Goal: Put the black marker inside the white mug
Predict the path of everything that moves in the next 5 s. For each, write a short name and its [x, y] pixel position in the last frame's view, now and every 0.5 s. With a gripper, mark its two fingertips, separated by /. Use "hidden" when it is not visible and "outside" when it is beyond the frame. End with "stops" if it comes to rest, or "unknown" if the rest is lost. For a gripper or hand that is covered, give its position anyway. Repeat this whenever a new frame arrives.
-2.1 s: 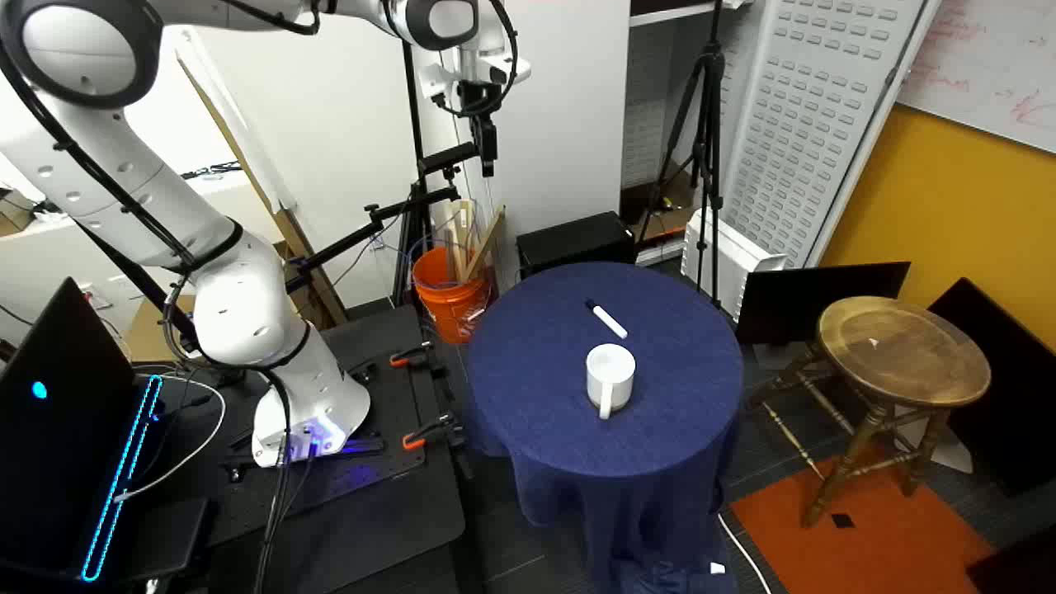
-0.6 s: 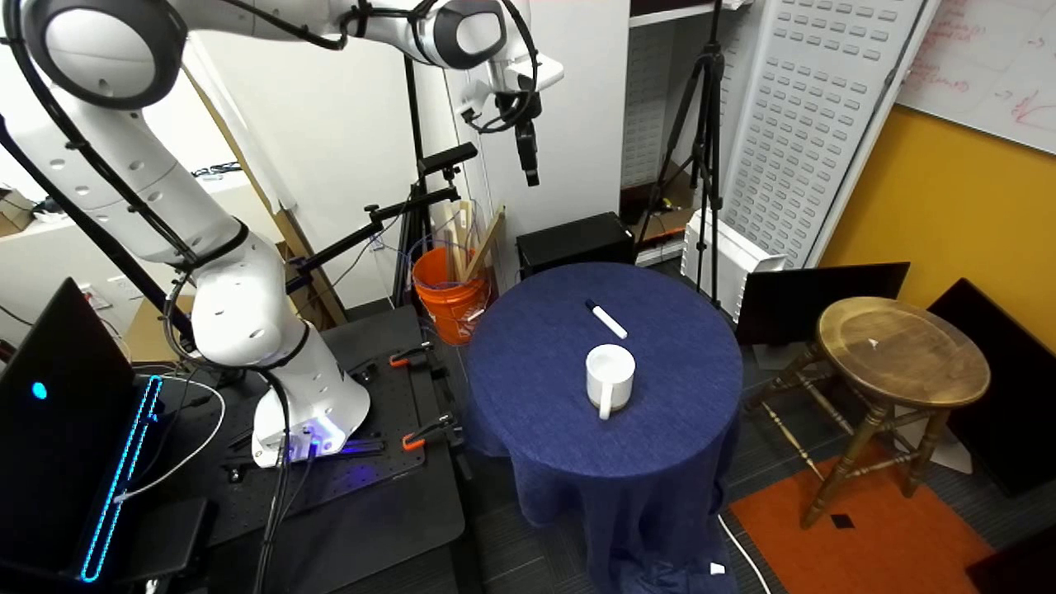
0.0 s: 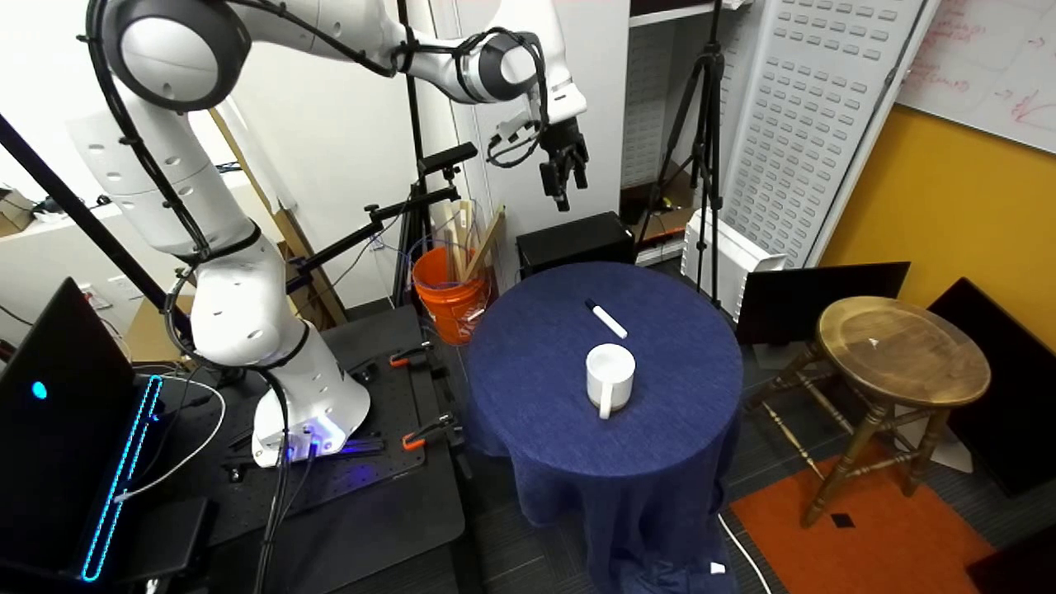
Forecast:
gripper: [566, 209]/[582, 188] [571, 223]/[592, 202] [572, 228]/[595, 208] [585, 241]/[611, 219] [580, 265]/[608, 245] [576, 284]/[608, 268] [583, 304]/[616, 289] [590, 317]/[622, 301] [599, 320]/[628, 305] [596, 324]/[622, 311] [597, 327]/[617, 318]

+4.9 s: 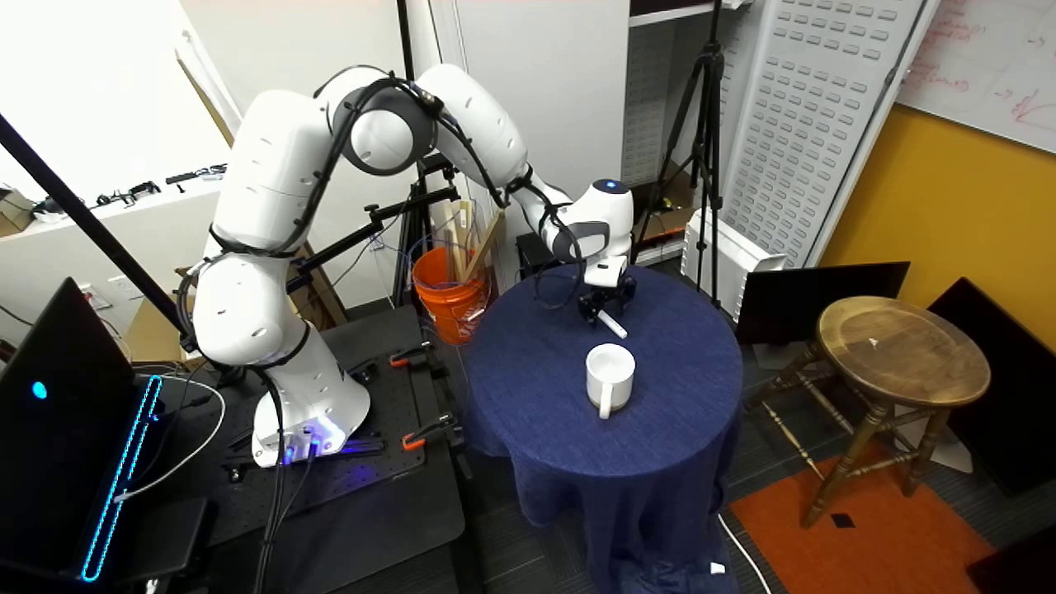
white marker with black cap: [606, 318] [604, 320] [604, 318] [606, 300] [604, 285] [598, 273] [592, 279] [591, 313] [592, 341] [602, 347] [615, 352]
gripper: [596, 327]/[619, 316] [603, 326]/[611, 322] [604, 324]/[610, 321] [606, 309]/[612, 306] [613, 287]/[620, 283] [607, 274]/[615, 270] [593, 282]/[603, 279] [591, 313]/[602, 311] [590, 341]/[602, 339] [597, 350]/[608, 349] [617, 354]/[628, 352]

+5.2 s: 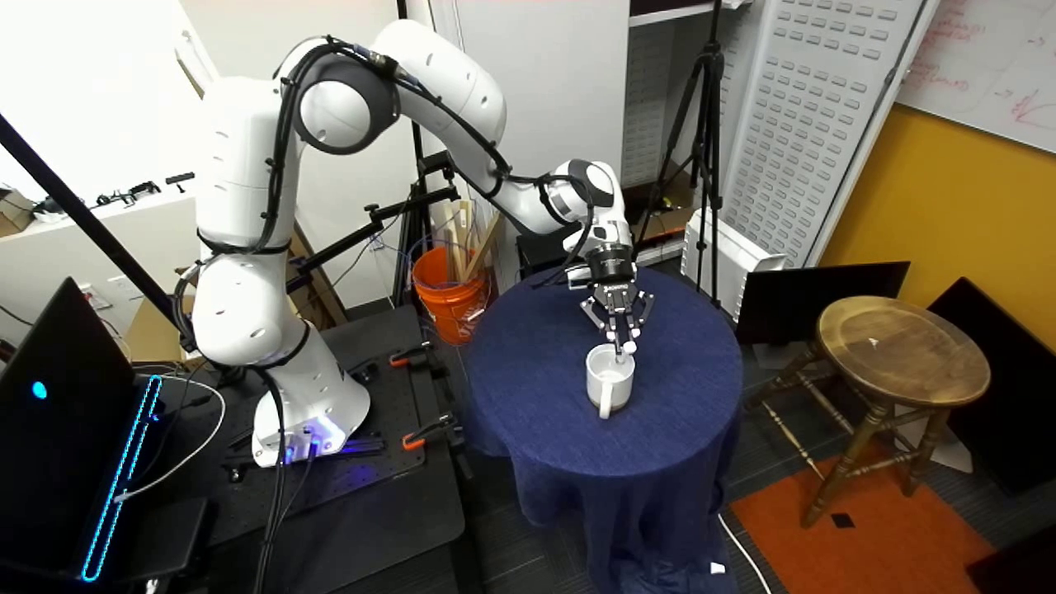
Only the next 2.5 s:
gripper: [621, 354]/[632, 353] [620, 347]/[632, 346] [603, 341]/[640, 336] [600, 324]/[647, 315] [604, 293]/[652, 281] [625, 261]/[668, 241]

